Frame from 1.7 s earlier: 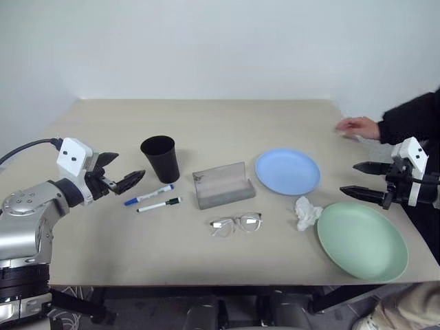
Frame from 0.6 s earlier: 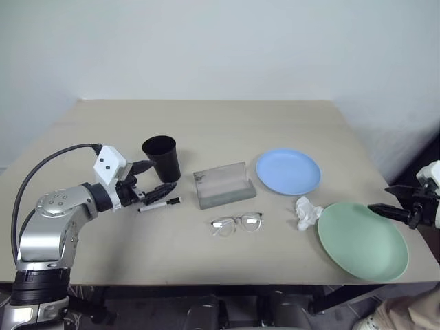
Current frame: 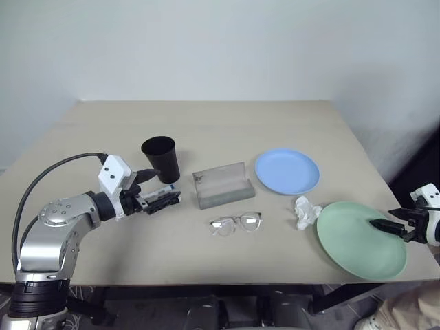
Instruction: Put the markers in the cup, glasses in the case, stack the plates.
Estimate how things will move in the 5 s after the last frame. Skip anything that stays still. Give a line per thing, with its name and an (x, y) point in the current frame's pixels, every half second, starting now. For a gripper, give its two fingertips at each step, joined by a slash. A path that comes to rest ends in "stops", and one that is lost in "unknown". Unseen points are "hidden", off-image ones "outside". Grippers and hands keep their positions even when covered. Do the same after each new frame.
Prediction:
green plate: (362, 241) (355, 240) (344, 206) (313, 158) (290, 165) (287, 170) stops
crumpled white tissue: (307, 213) (303, 212) (302, 210) (305, 210) (303, 210) (302, 210) (302, 210) (300, 211) (294, 191) (292, 163) (296, 168)
left gripper: (161, 171)/(181, 192) (157, 172)/(179, 192) (157, 171)/(179, 191) (159, 168)/(180, 188) (156, 162)/(176, 184) (151, 160)/(173, 183) (151, 161)/(173, 185) (152, 162)/(173, 186) (153, 163)/(174, 187) (163, 161)/(184, 185) (181, 166)/(201, 190)
right gripper: (388, 211)/(369, 221) (377, 213)/(369, 216) (368, 186)/(365, 186) (340, 146)/(338, 146) (315, 153)/(313, 153) (328, 161)/(313, 168) (318, 185)/(302, 195) (304, 203)/(294, 211) (296, 184)/(293, 187) (298, 149)/(288, 156) (307, 144)/(290, 158)

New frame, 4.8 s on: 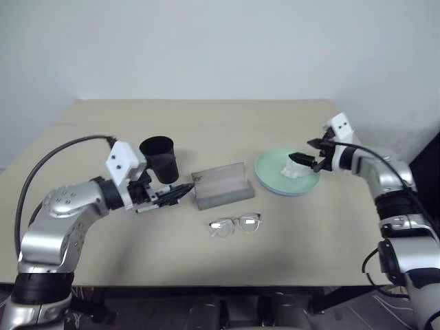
clear-framed glasses: (236, 224) (236, 224) (236, 224) (236, 224) (236, 224) (240, 221) (245, 221) stops
left gripper: (173, 159)/(195, 184) (194, 175)/(210, 198) (215, 191)/(225, 212) (233, 204)/(238, 223) (237, 201)/(241, 222) (239, 209)/(240, 213) (239, 204)/(241, 211) (238, 197)/(242, 216) (244, 201)/(247, 221) (245, 204)/(245, 223) (245, 212)/(245, 219)
right gripper: (307, 142)/(288, 155) (307, 146)/(293, 163) (307, 150)/(297, 171) (307, 153)/(301, 177) (307, 154)/(300, 177) (307, 154)/(300, 178) (307, 154)/(300, 178) (306, 155)/(300, 179) (303, 157)/(297, 181) (300, 160)/(294, 184) (298, 162)/(292, 185)

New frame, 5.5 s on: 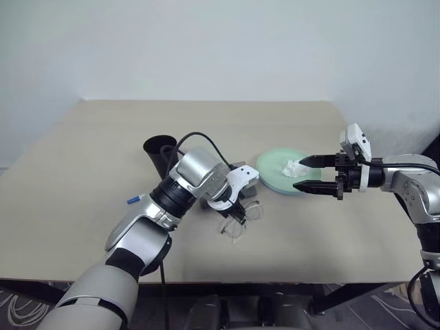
clear-framed glasses: (243, 219) (238, 210) (239, 178) (231, 184) (229, 188) (229, 189) (229, 189) (229, 190) hidden hidden hidden
gray glasses case: (223, 186) (223, 186) (223, 186) (224, 186) (225, 186) (225, 186) (225, 187) (228, 193) (229, 198) stops
left gripper: (245, 219)/(243, 223) (239, 204)/(236, 208) (239, 171)/(236, 175) (230, 179)/(228, 182) (227, 167)/(229, 175) (225, 145)/(229, 156) (215, 149)/(218, 161) (216, 170)/(219, 182) (206, 181)/(210, 195) (182, 186)/(188, 204) (169, 185)/(177, 206)
right gripper: (298, 162)/(292, 185) (298, 162)/(292, 184) (298, 156)/(291, 179) (298, 156)/(291, 179) (297, 156)/(291, 179) (297, 155)/(290, 178) (295, 152)/(289, 176) (294, 152)/(287, 176) (292, 153)/(285, 177) (289, 154)/(283, 177) (287, 154)/(281, 177)

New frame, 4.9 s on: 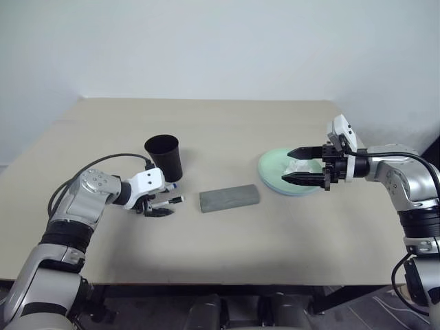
black-capped marker: (159, 205) (175, 178) (190, 152) (200, 118) (187, 124) (174, 131) (169, 157) (169, 161) stops
left gripper: (166, 190)/(174, 212) (181, 166)/(188, 181) (197, 141)/(201, 151) (206, 107)/(209, 112) (190, 113)/(195, 118) (174, 119)/(181, 124) (161, 124)/(174, 133) (155, 137)/(167, 160) (155, 160)/(164, 184) (157, 172)/(164, 189) (160, 185)/(164, 194)
right gripper: (287, 154)/(281, 177) (287, 154)/(281, 177) (287, 154)/(281, 177) (287, 154)/(280, 177) (289, 152)/(282, 174) (290, 149)/(284, 172) (292, 146)/(285, 169) stops

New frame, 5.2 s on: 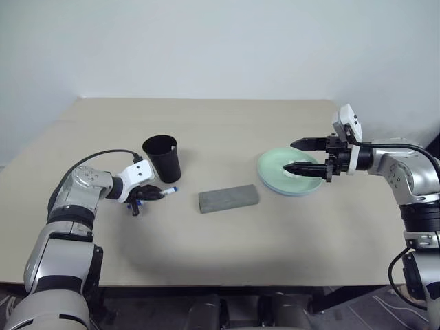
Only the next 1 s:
blue-capped marker: (153, 197) (180, 166) (167, 122)
left gripper: (161, 190)/(164, 196) (186, 159)/(190, 164) (168, 112)/(174, 116)

